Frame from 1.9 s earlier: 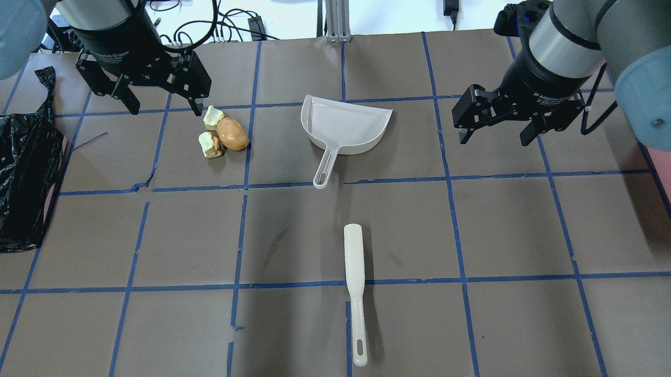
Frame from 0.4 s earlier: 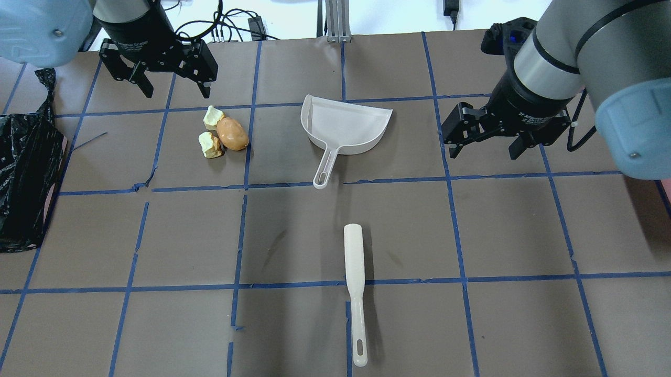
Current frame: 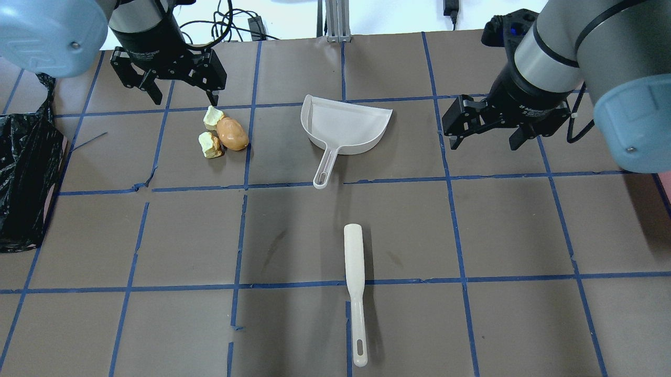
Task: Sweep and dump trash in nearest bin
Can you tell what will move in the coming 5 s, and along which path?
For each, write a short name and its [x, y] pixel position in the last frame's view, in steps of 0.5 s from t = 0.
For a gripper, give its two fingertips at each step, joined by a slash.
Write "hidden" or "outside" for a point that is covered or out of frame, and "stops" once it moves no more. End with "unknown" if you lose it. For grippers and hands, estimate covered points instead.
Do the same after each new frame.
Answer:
white dustpan: [344, 130] [344, 130] [344, 130] [344, 130] [344, 130] [344, 130] [344, 130] [344, 130] [344, 130] [345, 131] [340, 111]
robot's left gripper: [164, 103]/[215, 104] [173, 111]/[222, 111] [210, 124]/[255, 125] [264, 145]/[305, 150] [288, 163]/[325, 169] [306, 169]/[342, 174] [312, 168]/[345, 174] [320, 172]/[343, 176] [322, 175]/[340, 177] [324, 176]/[337, 177] [319, 157]/[332, 159]
robot's right gripper: [454, 144]/[510, 145] [458, 137]/[514, 139] [457, 142]/[512, 144] [432, 161]/[487, 164] [413, 190]/[467, 196] [384, 225]/[433, 233] [358, 258]/[408, 267] [338, 271]/[384, 280] [333, 293]/[378, 294] [333, 303]/[378, 303] [326, 323]/[371, 320]

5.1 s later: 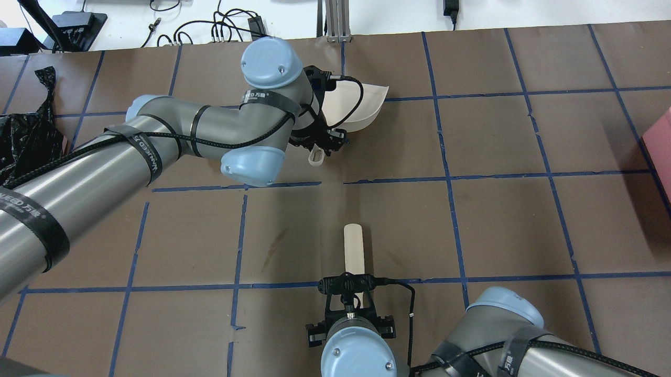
white dustpan: [340, 108] [305, 86] [251, 88] [208, 103] [169, 120] [143, 135] [143, 145] [142, 143] [147, 142] [154, 141] [158, 140]
white hand brush: [355, 290] [355, 290] [355, 290] [343, 272] [328, 249] [311, 219] [282, 170] [268, 132] [262, 127] [256, 127] [246, 136]
robot's left gripper: [317, 151]/[330, 153] [276, 125]/[290, 126] [203, 125]/[216, 129] [133, 136]/[143, 142] [77, 149]/[83, 158] [63, 156]/[65, 166] [69, 157]/[68, 167] [67, 147]/[66, 157] [80, 140]/[79, 150] [87, 143]/[86, 152] [90, 145]/[89, 154]
robot's right gripper: [327, 325]/[372, 322] [333, 332]/[379, 327] [336, 331]/[377, 327] [347, 329]/[364, 327] [335, 306]/[349, 304] [309, 251]/[323, 249] [277, 186]/[289, 185] [267, 150]/[279, 150] [267, 133]/[278, 133] [257, 137]/[268, 136] [246, 156]/[257, 155]

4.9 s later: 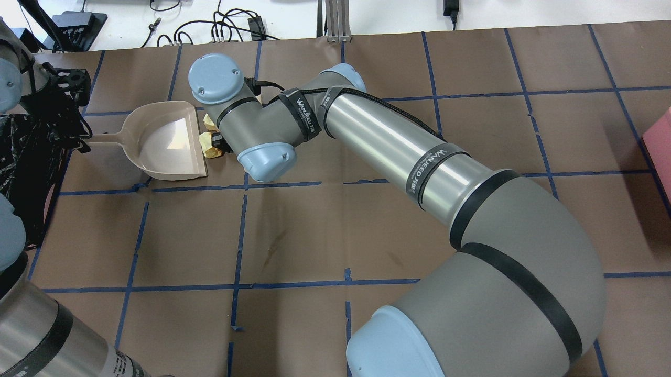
white hand brush: [248, 133] [227, 156] [193, 170] [157, 181] hidden [238, 126] [234, 140] [208, 155] [171, 171] [159, 174] [167, 169]
brown oval bread roll: hidden hidden hidden [155, 149] hidden [185, 138] [185, 139] hidden hidden hidden hidden
crusty bread chunk: [211, 145] [196, 146] hidden hidden hidden [155, 156] [157, 157] hidden hidden hidden hidden
robot's right gripper: [247, 154]/[258, 153] [225, 173]/[236, 172] [185, 187]/[197, 187] [146, 202]/[159, 202] [190, 170]/[203, 168] [239, 143]/[250, 141] [238, 147]/[248, 146] [209, 171]/[220, 170] [163, 193]/[175, 193] [147, 210]/[160, 210] [167, 193]/[179, 193]

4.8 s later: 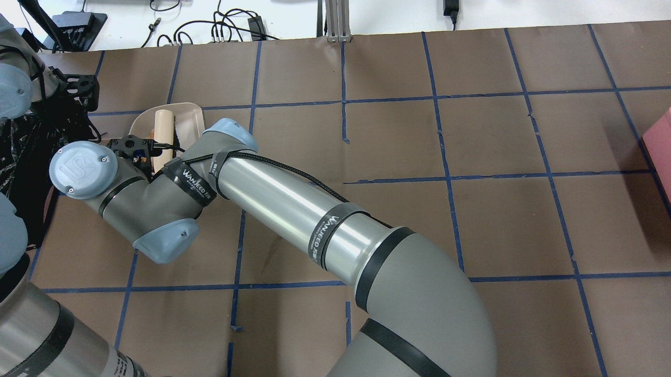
white dustpan: [166, 142] [166, 142] [166, 142] [169, 141] [172, 137] [171, 129] [136, 108] [80, 97] [28, 103] hidden hidden
white hand brush: [159, 172] [180, 164] [194, 158] [203, 142] [230, 119] [276, 99] [312, 113] [342, 153] [354, 208] [341, 239] [338, 260]
brown oval bread roll: hidden hidden hidden hidden hidden [177, 125] [143, 105] [84, 94] [27, 102] hidden hidden
crusty bread chunk: hidden hidden hidden hidden [164, 154] [164, 147] [133, 128] [78, 119] [23, 128] hidden hidden
pale yellow food scrap: hidden hidden hidden hidden hidden [193, 108] [156, 85] [93, 71] [34, 76] hidden hidden
robot's left gripper: [99, 149]/[98, 159] [98, 149]/[98, 159] [98, 149]/[98, 159] [104, 149]/[103, 158] [109, 151]/[110, 160] [110, 151]/[111, 160] [81, 140]/[84, 148] [11, 144]/[17, 152] outside outside outside
robot's right gripper: [156, 203]/[168, 203] [181, 184]/[193, 184] [189, 183]/[200, 183] [192, 171]/[203, 171] [223, 145]/[235, 144] [277, 132]/[288, 130] [319, 148]/[331, 146] [344, 201]/[357, 199] [360, 264]/[374, 263] [342, 280]/[355, 278] [338, 292]/[351, 290]

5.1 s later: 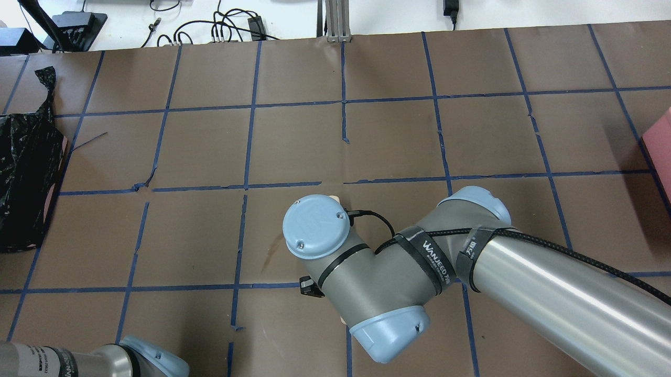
white dustpan: hidden hidden hidden hidden hidden hidden hidden [0, 117] [33, 94] [68, 81] [99, 75]
white hand brush: [339, 263] [345, 283] [347, 297] [348, 305] [349, 306] [355, 305] stops
robot's left gripper: outside outside outside outside outside outside outside outside outside outside [26, 106]/[36, 116]
robot's right gripper: [339, 294]/[352, 292] [349, 320]/[363, 318] [345, 341]/[359, 339] [346, 347]/[359, 345] [349, 349]/[362, 346] [351, 347]/[365, 345] [351, 348]/[364, 346] [351, 348]/[364, 346] [350, 347]/[364, 345] [343, 347]/[371, 342] [335, 310]/[383, 301]

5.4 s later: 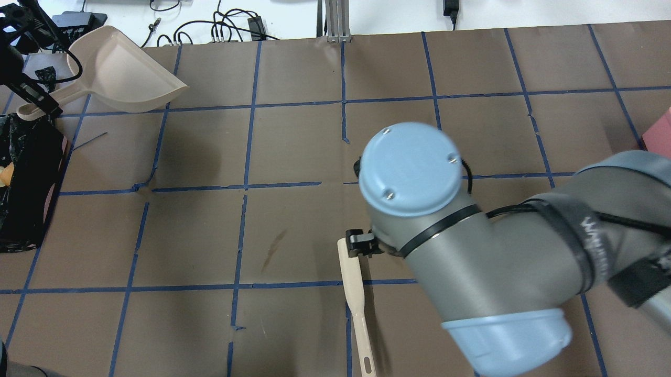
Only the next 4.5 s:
white dustpan: [118, 73] [156, 80] [200, 94] [250, 105] [298, 111] [328, 119] [346, 127] [354, 133] stops
robot's left gripper: [50, 109]/[61, 117] [106, 120]/[118, 125] [158, 137]/[171, 140] [215, 150]/[228, 153] [262, 153]/[275, 156] [299, 161]/[313, 163] [325, 172]/[338, 173] [335, 179]/[348, 180] [298, 157]/[331, 160] [214, 145]/[257, 146]
robot's right gripper: [370, 254]/[424, 245] [435, 196]/[493, 189] [490, 150]/[554, 148] [490, 129]/[551, 127] [479, 137]/[537, 135] [469, 142]/[526, 141] [463, 145]/[519, 143] stops

